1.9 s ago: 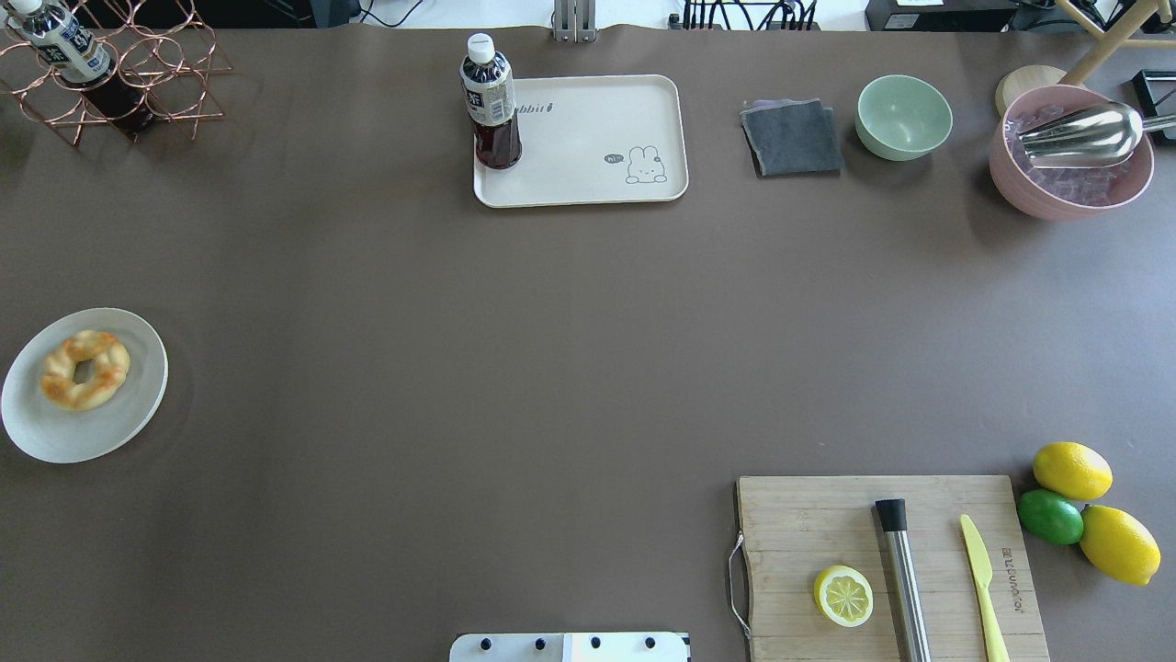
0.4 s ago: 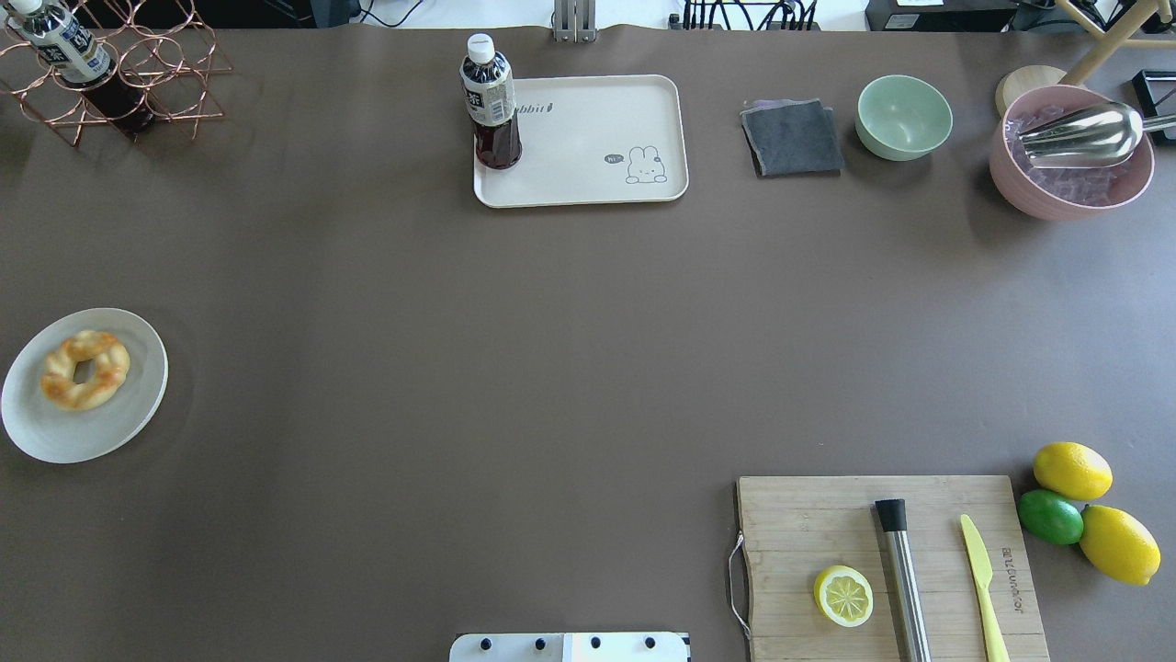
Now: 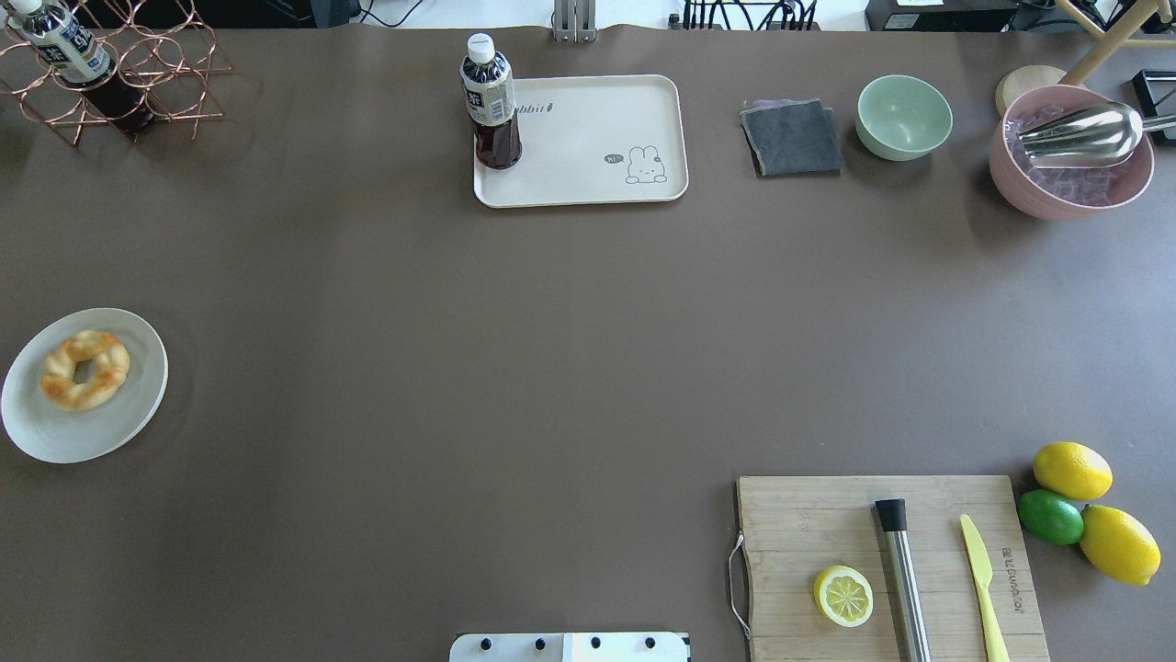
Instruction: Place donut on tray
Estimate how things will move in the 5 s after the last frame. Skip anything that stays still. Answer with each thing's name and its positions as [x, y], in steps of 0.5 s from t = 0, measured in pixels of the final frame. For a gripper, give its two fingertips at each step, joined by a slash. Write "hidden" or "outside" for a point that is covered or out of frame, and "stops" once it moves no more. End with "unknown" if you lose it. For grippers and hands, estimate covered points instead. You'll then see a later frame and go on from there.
white round plate: [85, 384] [85, 384] [85, 384] [85, 384] [85, 384] [85, 384] [85, 384] [85, 384] [85, 384] [95, 372] [106, 359]
golden twisted donut: [85, 370] [85, 370] [85, 370] [85, 370] [85, 370] [85, 370] [85, 370] [85, 370] [85, 369] [96, 357] [107, 344]
robot's left gripper: outside outside outside outside outside outside outside/[15, 369] outside/[19, 377] outside/[23, 381] [18, 376]/[27, 378] [44, 377]/[45, 377]

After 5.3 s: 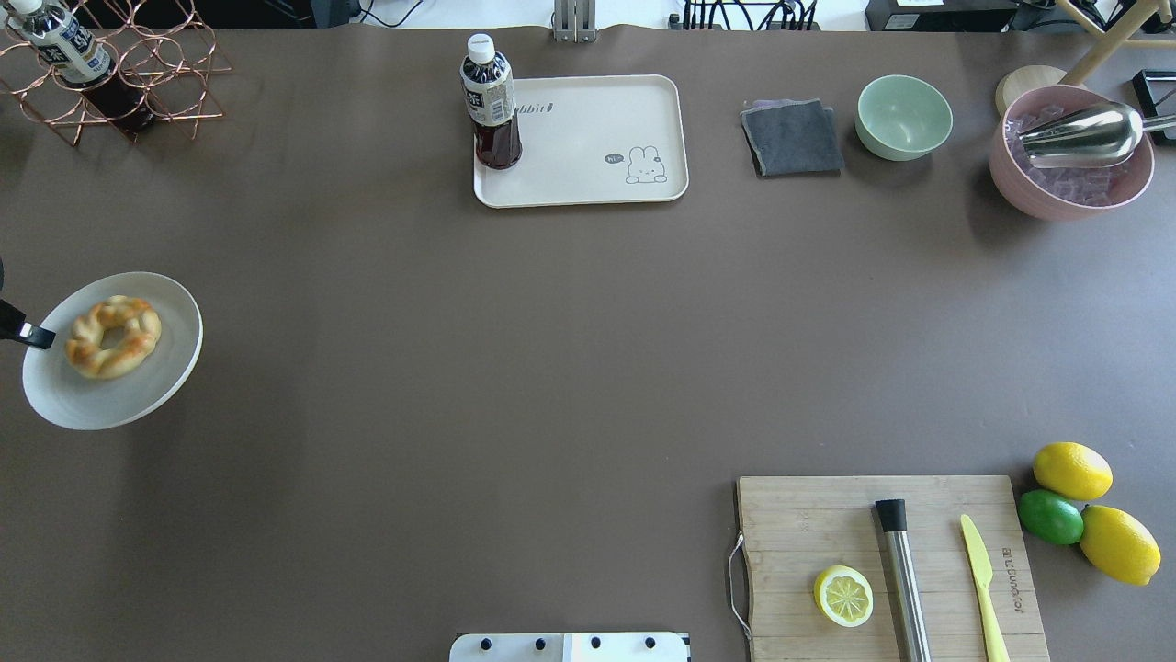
white round plate: [112, 351] [203, 287] [330, 259] [444, 249] [533, 272] [585, 286] [596, 288] stops
golden twisted donut: [114, 336] [199, 276] [318, 248] [425, 237] [506, 259] [554, 273] [567, 276] stops
robot's left gripper: [47, 340]/[48, 340] [116, 256]/[117, 256] [244, 236]/[246, 236] [365, 258]/[367, 257] [443, 291]/[445, 290] [490, 306]/[493, 305] [500, 308]/[503, 307] stops
robot's right gripper: outside [1034, 143]/[1095, 143] [856, 142]/[923, 150] [709, 182]/[782, 194] [689, 214]/[762, 223] [680, 232]/[753, 240] [669, 243]/[738, 249] [676, 254]/[717, 257] [669, 260]/[710, 263] [669, 262]/[702, 263] [680, 261]/[683, 261]

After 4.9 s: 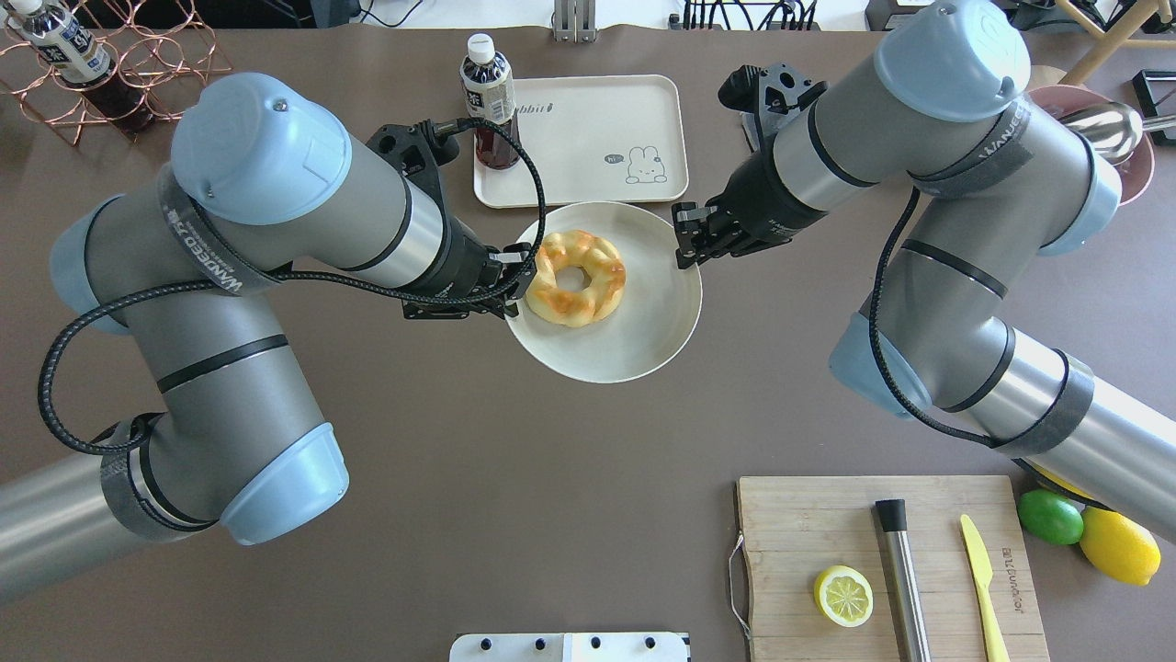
white round plate: [603, 292] [598, 286] [596, 281] [609, 279] [639, 273] [642, 224] [619, 140] [617, 118] [613, 117] [609, 133] [608, 140]
golden twisted donut: [575, 278] [570, 270] [572, 267] [583, 266] [614, 262] [620, 213] [601, 129] [600, 108] [598, 108] [596, 124] [594, 130]
robot's left gripper: [508, 309]/[510, 308] [498, 311]/[522, 302] [468, 316]/[541, 287] [456, 301]/[532, 269] [435, 266]/[511, 230] [382, 221]/[457, 177] [344, 229]/[420, 192] [288, 233]/[364, 204] [160, 248]/[238, 243] [9, 232]/[93, 240] outside
robot's right gripper: [680, 261]/[684, 261] [676, 260]/[679, 260] [676, 259]/[679, 259] [690, 259]/[693, 259] [720, 264]/[723, 264] [738, 223]/[741, 223] [690, 132]/[693, 133] [678, 106]/[681, 107] [685, 107]/[687, 108] [675, 126]/[678, 127] [671, 128]/[682, 130]

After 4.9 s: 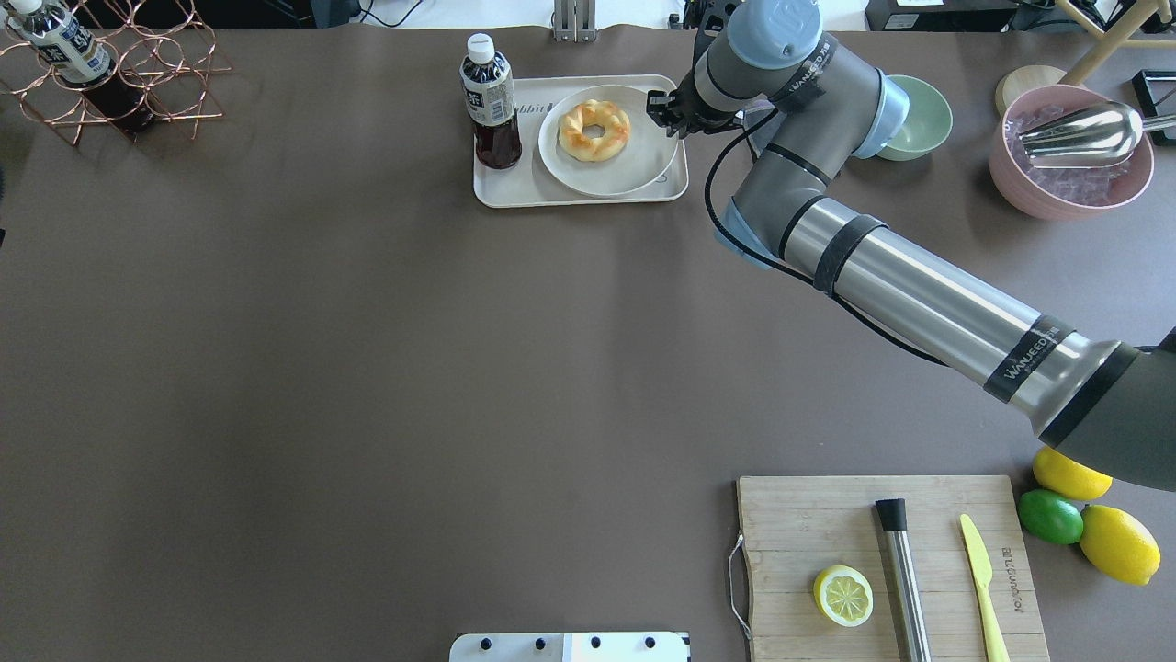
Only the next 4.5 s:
robot's right gripper: [673, 131]/[678, 132] [696, 102]/[743, 112] [897, 176]/[971, 169] [1143, 255]/outside outside outside outside stops

